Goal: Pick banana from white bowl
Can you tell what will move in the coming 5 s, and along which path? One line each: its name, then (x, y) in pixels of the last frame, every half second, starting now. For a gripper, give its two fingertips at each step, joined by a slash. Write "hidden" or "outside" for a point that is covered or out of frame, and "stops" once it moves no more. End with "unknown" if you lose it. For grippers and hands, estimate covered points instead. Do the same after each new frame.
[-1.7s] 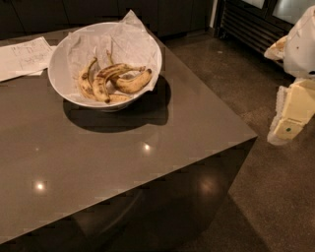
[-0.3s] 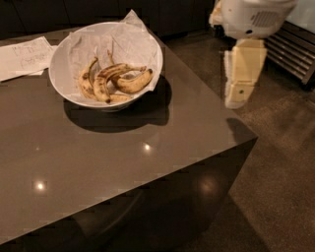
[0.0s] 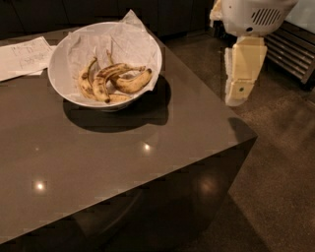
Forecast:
robot gripper: (234, 103)/(212, 20) (219, 90)/(194, 5) (205, 78)/(179, 0) (193, 68)/(166, 0) (180, 57)/(154, 0) (156, 50)/(130, 1) (131, 42)/(106, 2) (118, 45)/(95, 16) (114, 55)/(94, 31) (114, 65)/(93, 43) (113, 71)/(92, 50)

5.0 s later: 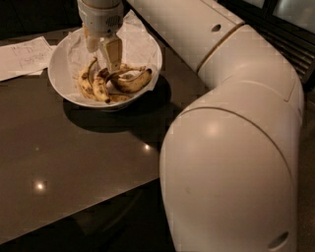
robot gripper: (113, 71)/(92, 50) (114, 76)/(94, 56) (116, 81)/(95, 61) (118, 84)/(98, 64) (120, 85)/(99, 66) (115, 89)/(94, 72) (112, 90)/(93, 77) (110, 89)/(93, 79) (111, 87)/(97, 76) (110, 85)/(97, 74) (104, 78)/(93, 67)

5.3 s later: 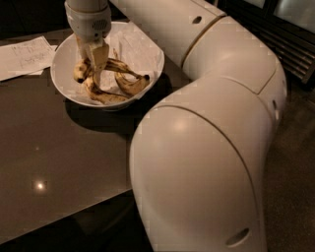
long spotted banana: (100, 66) (97, 62) (95, 62) (101, 68) (101, 69) (98, 68) (95, 68) (96, 69) (95, 72) (95, 76) (97, 80)
ripe yellow banana: (129, 86) (129, 86) (130, 86) (134, 87) (132, 87) (125, 89) (119, 90) stops
white paper liner: (120, 62) (120, 62) (120, 62) (124, 62) stops
robot gripper: (98, 71)/(86, 60) (94, 66)/(82, 55) (92, 66)/(80, 55) (99, 72)/(86, 60) (99, 73)/(87, 60) (96, 72)/(85, 59) (94, 71)/(83, 58) (94, 73)/(84, 59) (93, 75)/(84, 60) (93, 78)/(84, 62) (96, 82)/(87, 66)

